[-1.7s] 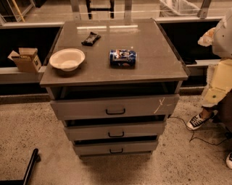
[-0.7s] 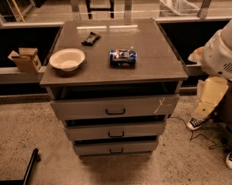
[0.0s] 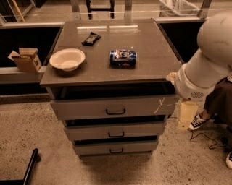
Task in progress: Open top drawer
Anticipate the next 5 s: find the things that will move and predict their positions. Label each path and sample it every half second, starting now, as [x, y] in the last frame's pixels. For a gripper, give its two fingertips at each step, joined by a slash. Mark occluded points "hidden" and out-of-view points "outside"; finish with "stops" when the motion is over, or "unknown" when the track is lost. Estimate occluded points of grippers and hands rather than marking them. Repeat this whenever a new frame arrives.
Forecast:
grey top drawer with black handle: [115, 102] [115, 102] [115, 102] [115, 102] [115, 102] [115, 102] [115, 102] [115, 103] [115, 104] [115, 106] [115, 107]
robot gripper with tan fingers: [181, 130]/[167, 78] [176, 133]/[162, 83] [172, 135]/[157, 88] [169, 135]/[156, 91] [167, 132]/[154, 91] [165, 128]/[152, 91] [161, 123]/[152, 94] [161, 124]/[152, 95] [162, 125]/[152, 98] [163, 127]/[152, 100] [169, 130]/[152, 98]

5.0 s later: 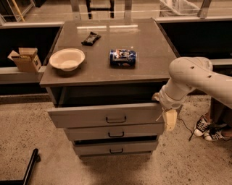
grey top drawer with black handle: [115, 107] [115, 107] [115, 108] [116, 110] [116, 115] [116, 119] stops
robot gripper with tan fingers: [169, 130]/[152, 98] [167, 130]/[150, 95] [164, 131]/[149, 99] [160, 133]/[148, 105] [162, 138]/[150, 115] [165, 143]/[150, 119] [169, 145]/[146, 106] [166, 132]/[146, 96] [160, 122]/[148, 98] [154, 115]/[150, 104] [152, 122]/[148, 115]

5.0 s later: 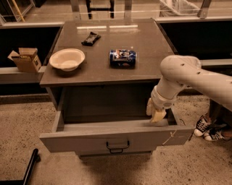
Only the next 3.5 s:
grey top drawer with black handle: [117, 120] [117, 125] [118, 129] [118, 133] [118, 134] stops
robot gripper with tan fingers: [152, 122]/[148, 115] [157, 132]/[146, 107] [161, 141]/[146, 107] [163, 146]/[147, 111] [162, 147]/[147, 115] [162, 148]/[148, 119] [164, 150]/[148, 116] [167, 151]/[147, 112]

